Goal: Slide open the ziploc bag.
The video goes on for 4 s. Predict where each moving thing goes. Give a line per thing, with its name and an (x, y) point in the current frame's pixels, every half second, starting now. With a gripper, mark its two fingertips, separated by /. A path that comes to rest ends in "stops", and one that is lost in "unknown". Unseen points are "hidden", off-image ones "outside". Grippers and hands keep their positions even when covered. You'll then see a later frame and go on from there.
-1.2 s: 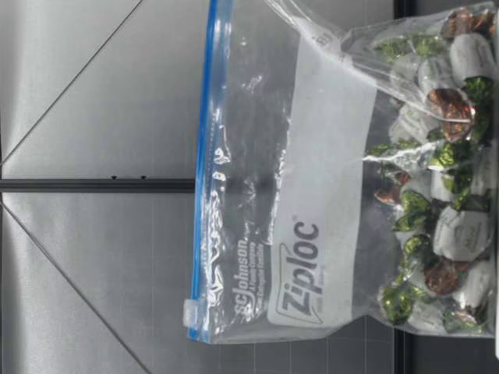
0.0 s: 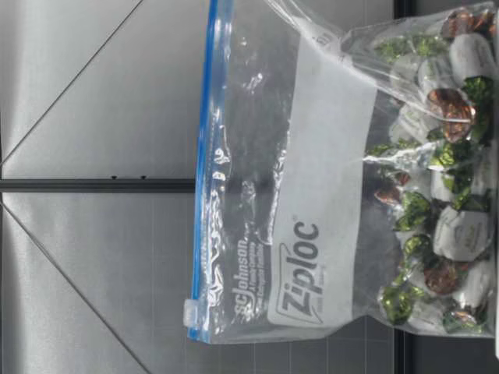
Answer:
clear ziploc bag of candies: (342, 169) (342, 169) (342, 169) (342, 170) (342, 170) (346, 171) (352, 173) (350, 182) (349, 206)
left gripper: outside outside (122, 321)/(145, 305) (158, 321)/(177, 305) (188, 322)/(203, 305) (192, 309)/(205, 296) (203, 260)/(209, 254) (220, 148)/(222, 146) (231, 53)/(228, 61)
right gripper: outside outside (220, 333)/(244, 333) (226, 330)/(240, 331) (232, 328)/(237, 330) (233, 330)/(237, 332) (235, 334)/(239, 336) (243, 350)/(247, 351) (235, 372)/(239, 372)

